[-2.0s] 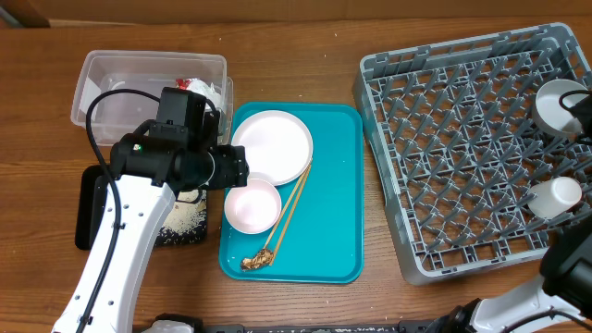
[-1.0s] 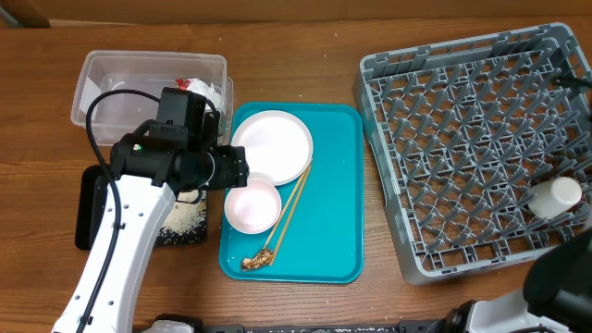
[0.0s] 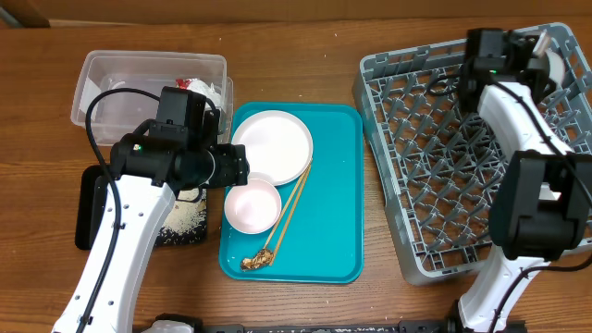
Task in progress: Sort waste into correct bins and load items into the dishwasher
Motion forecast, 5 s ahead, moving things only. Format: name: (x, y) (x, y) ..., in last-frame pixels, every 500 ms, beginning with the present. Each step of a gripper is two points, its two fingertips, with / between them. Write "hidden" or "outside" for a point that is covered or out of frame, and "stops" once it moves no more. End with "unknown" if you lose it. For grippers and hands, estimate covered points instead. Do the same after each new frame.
white bowl: (546, 68) hidden (476, 101) hidden (478, 100) (478, 100) (478, 100) (478, 100) hidden (478, 100) (478, 100)
small pink bowl: (253, 205) (253, 205) (253, 205) (253, 205) (253, 205) (253, 206) (257, 203) (273, 182) (403, 92) hidden hidden
robot's left gripper: (212, 173)/(248, 169) (212, 173)/(248, 169) (212, 173)/(248, 169) (211, 174)/(248, 169) (176, 200)/(221, 183) (148, 209)/(192, 182) stops
robot's right gripper: (549, 90)/(554, 91) (550, 92)/(550, 92) (533, 85)/(544, 88) (460, 95)/(498, 104) (333, 157)/(367, 154) (273, 207)/(300, 200) (284, 204)/(286, 204) (293, 190)/(294, 190) (454, 84)/(455, 84) outside outside

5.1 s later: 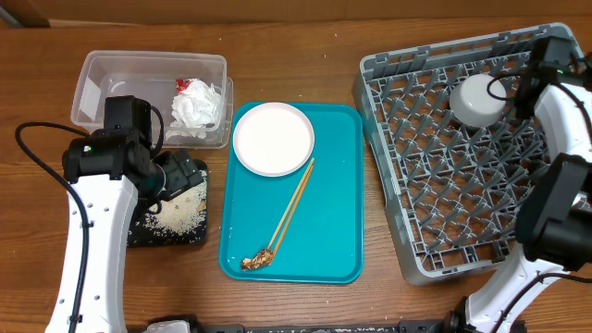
robot's left gripper: (148, 207)/(192, 180) (148, 206)/(192, 179) (150, 205)/(194, 178) (212, 196)/(262, 194) (235, 239)/(279, 249) (233, 257)/(275, 267) (248, 276)/(278, 280) (241, 254)/(274, 254) (239, 255)/(275, 248) (251, 255)/(263, 252) (256, 253)/(258, 253)
robot's right gripper: outside (558, 137)/(568, 141) (536, 111)/(571, 137) (482, 117)/(522, 148) stops

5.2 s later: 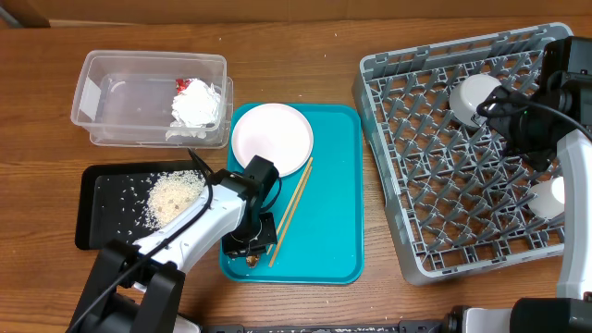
brown food scrap: (252, 253) (227, 218) hidden hidden hidden (128, 218) stops
robot's left gripper: (257, 254)/(258, 253) (231, 215)/(231, 215) (144, 199)/(144, 199) (133, 208)/(134, 207) (128, 213)/(144, 200) (147, 193)/(174, 176) (166, 192)/(197, 178) stops
robot's right gripper: (479, 119)/(520, 150) (478, 120)/(520, 151) (478, 120)/(520, 151) (478, 121)/(520, 152) (478, 122)/(520, 153) (425, 117)/(470, 137) (316, 157)/(361, 163) (286, 201)/(330, 205) (289, 206)/(332, 212) (288, 209)/(330, 217) (293, 208)/(334, 217)

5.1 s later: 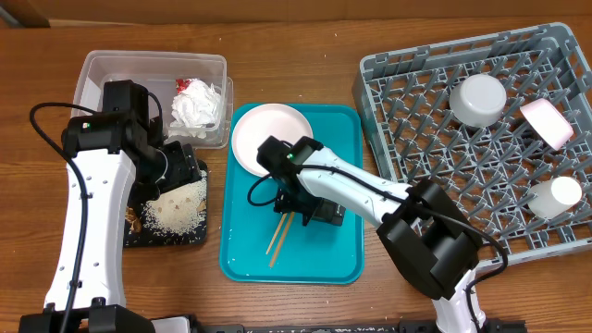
wooden chopstick: (290, 216) (311, 227) (308, 225) (340, 188) (372, 151) hidden hidden hidden hidden hidden hidden
robot's right gripper: (294, 210)/(335, 220) (307, 218)/(323, 222) (312, 222)/(312, 223) (335, 205)/(335, 205) (381, 138)/(381, 138) (414, 151)/(414, 151) (405, 170)/(411, 169) (401, 163)/(415, 161) (333, 145)/(352, 143) (291, 181)/(314, 181) (293, 200)/(315, 201)

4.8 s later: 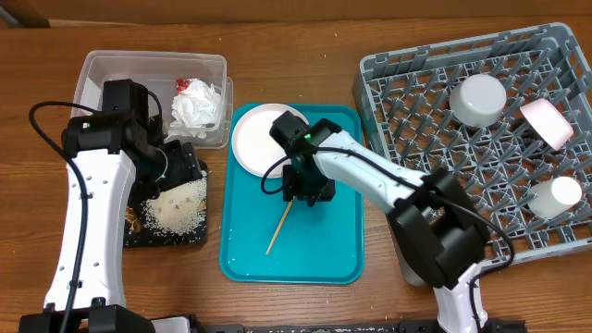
wooden chopstick: (290, 205) (290, 205) (301, 211) (312, 217) (328, 215) (374, 179) (409, 181) hidden hidden hidden hidden
pale pink plate: (273, 140) (273, 140) (273, 140) (273, 140) (273, 140) (273, 140) (273, 140) (273, 140) (273, 140) (273, 140) (283, 152)
robot's right gripper: (291, 197)/(314, 198) (293, 198)/(315, 200) (297, 196)/(317, 199) (316, 209)/(324, 210) (323, 214)/(323, 214) (369, 159)/(369, 159) (417, 159)/(417, 159) (407, 178)/(417, 176) (388, 132)/(413, 130) (309, 124)/(332, 120) (313, 160)/(325, 160)

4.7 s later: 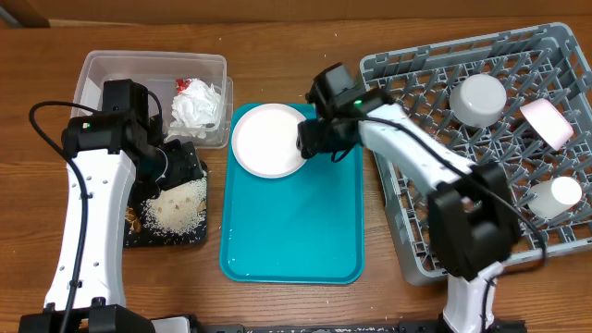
pale pink plate: (273, 140) (290, 160) (309, 142) (391, 76) (424, 86) (425, 97) stops
robot's left gripper: (163, 189)/(200, 173) (162, 189)/(200, 173) (162, 189)/(200, 173) (162, 188)/(200, 172) (162, 188)/(200, 172) (162, 189)/(200, 173) (169, 179)/(208, 166) (194, 198)/(242, 198) (171, 190)/(223, 193) (162, 215)/(217, 220) (163, 218)/(218, 222)
robot's right gripper: (300, 145)/(323, 143) (330, 164)/(331, 164) (345, 151)/(345, 151) (450, 70)/(450, 70) (477, 87)/(477, 87) (458, 99)/(478, 103) (444, 88)/(483, 100) (435, 136)/(482, 150) (444, 164)/(495, 173) (451, 184)/(505, 189) (451, 184)/(505, 189)

